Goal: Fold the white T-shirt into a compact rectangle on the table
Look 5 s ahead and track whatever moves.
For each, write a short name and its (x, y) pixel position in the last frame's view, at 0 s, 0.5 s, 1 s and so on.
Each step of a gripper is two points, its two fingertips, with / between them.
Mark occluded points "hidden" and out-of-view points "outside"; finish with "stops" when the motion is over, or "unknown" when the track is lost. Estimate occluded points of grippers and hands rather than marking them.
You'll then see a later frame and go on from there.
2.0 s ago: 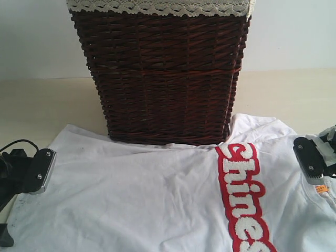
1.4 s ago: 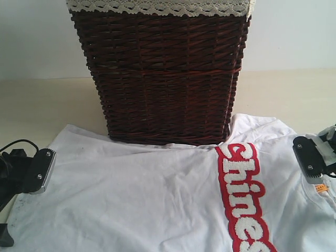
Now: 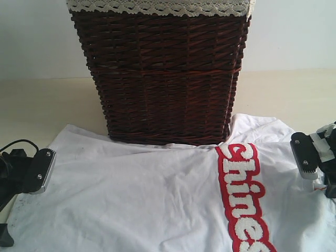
white T-shirt with red lettering: (176, 197) (176, 197) (176, 197) (174, 197) (174, 197) (174, 197) (174, 197) (174, 197) (175, 193) (178, 163) (177, 142)
robot's left gripper: (32, 193)/(11, 243) (32, 193)/(11, 243) (30, 197)/(13, 237) (22, 211)/(20, 215) (22, 211)/(20, 215) (23, 211)/(21, 215) (23, 211)/(21, 215) (25, 211)/(23, 216) (6, 174)/(6, 178) outside outside
robot's right gripper: (329, 197)/(327, 192) (329, 197)/(327, 192) (329, 197)/(327, 192) (329, 197)/(327, 192) (329, 197)/(327, 192) (325, 193)/(323, 188) (306, 183)/(306, 178) (321, 193)/(321, 188) outside outside outside

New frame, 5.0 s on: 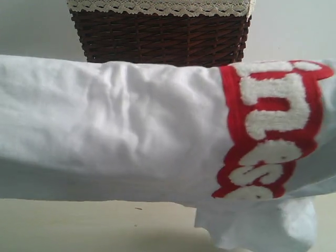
white T-shirt with red lettering: (177, 142) (182, 160) (186, 177) (189, 188) stops
dark brown wicker basket: (163, 69) (163, 69) (163, 69) (163, 69) (163, 69) (163, 69) (163, 56) stops
robot's left gripper: outside outside outside outside/(22, 133) (37, 100)/(37, 100) (116, 81)/(116, 81) (114, 61)/(114, 61) (104, 70)/(104, 70) (83, 154)/(83, 154) (48, 160)/(48, 160) (56, 168)/(57, 168)
robot's right gripper: outside outside outside (317, 118)/outside (311, 85)/(312, 85) (228, 68)/(228, 68) (211, 55)/(211, 55) (218, 53)/(219, 53) (264, 90)/(264, 90) (305, 140)/(305, 140) (299, 161)/(299, 161)

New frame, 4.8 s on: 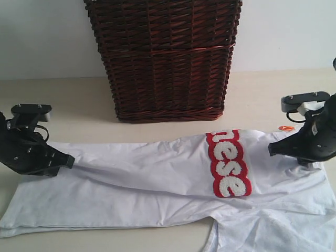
white T-shirt with red lettering: (189, 187) (190, 184) (190, 186) (190, 186) (190, 186) (190, 186) (183, 186) (177, 186) (171, 186) stops
robot's left gripper: (57, 170)/(58, 170) (43, 182)/(43, 182) (47, 143)/(47, 143) (160, 214)/(162, 242) outside (249, 241)/outside outside (237, 161)/(238, 167) (220, 125)/(230, 145) (177, 82)/(177, 82) (112, 9)/(113, 10)
robot's right gripper: (299, 160)/(300, 160) (303, 160)/(304, 160) (309, 160)/(309, 160) (325, 93)/(332, 93) (320, 67)/(327, 66) (318, 67)/(325, 67) (317, 67)/(324, 67) (316, 67)/(323, 67) (315, 74)/(321, 73) (298, 187)/(298, 187) (262, 203)/(262, 202)

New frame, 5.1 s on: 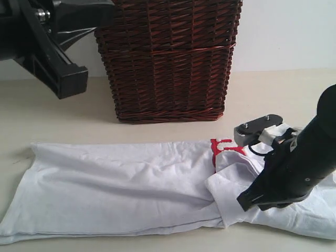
white T-shirt with red lettering: (171, 186) (171, 186) (171, 186) (171, 186) (171, 186) (171, 186) (171, 186) (171, 186) (169, 187) (169, 193) (210, 198)
robot's left gripper: (107, 3)/(107, 4) outside outside (84, 71)/(84, 71) (33, 154)/(61, 153) (12, 164)/(39, 157) (20, 158)/(46, 149) (38, 113)/(58, 103) (57, 78)/(71, 72) (59, 78)/(73, 71) (82, 89)/(95, 83)
robot's right gripper: (259, 207)/(259, 207) (263, 197)/(263, 197) (266, 148)/(267, 148) (290, 146)/(291, 146) (259, 145)/(282, 137) (292, 150)/(323, 142) (324, 167)/outside (322, 176)/outside (287, 164)/(308, 180) (283, 187)/(286, 189) outside

